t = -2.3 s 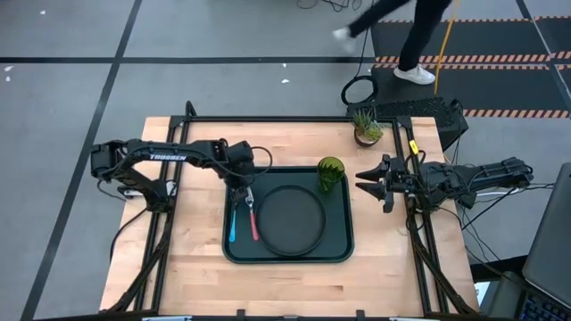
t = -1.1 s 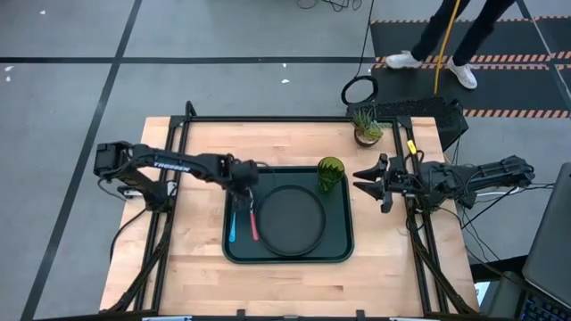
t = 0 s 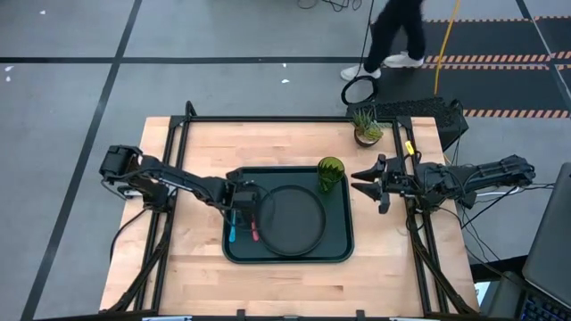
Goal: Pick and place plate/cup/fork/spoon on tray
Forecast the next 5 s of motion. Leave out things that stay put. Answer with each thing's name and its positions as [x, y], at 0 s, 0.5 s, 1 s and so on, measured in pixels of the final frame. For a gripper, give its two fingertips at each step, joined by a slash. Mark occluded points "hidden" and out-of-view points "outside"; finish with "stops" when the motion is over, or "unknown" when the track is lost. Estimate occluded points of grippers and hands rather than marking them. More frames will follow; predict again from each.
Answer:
robot's left gripper: [249, 191]/[250, 200] [250, 193]/[251, 202] [249, 193]/[251, 202] [248, 198]/[249, 206] [248, 198]/[249, 206] [246, 197]/[246, 205] [243, 194]/[242, 202] [247, 194]/[246, 203] [245, 193]/[244, 201] [246, 186]/[245, 195] [249, 179]/[248, 188]

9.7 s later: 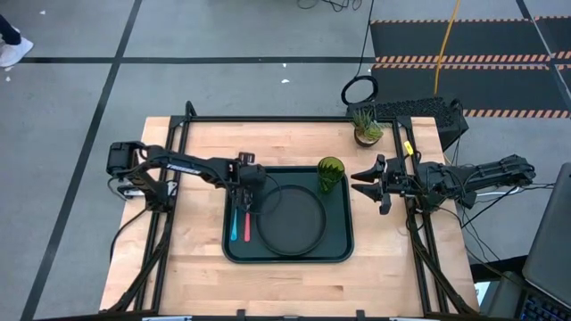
robot's left gripper: [253, 174]/[252, 183] [263, 160]/[263, 170] [253, 157]/[254, 167] [221, 163]/[221, 166] [224, 173]/[224, 174] [225, 178]/[225, 179] stops
robot's right gripper: [352, 184]/[352, 176] [351, 186]/[351, 178] [355, 183]/[356, 174] [371, 178]/[371, 170] [363, 189]/[362, 181] [358, 192]/[358, 185] stops

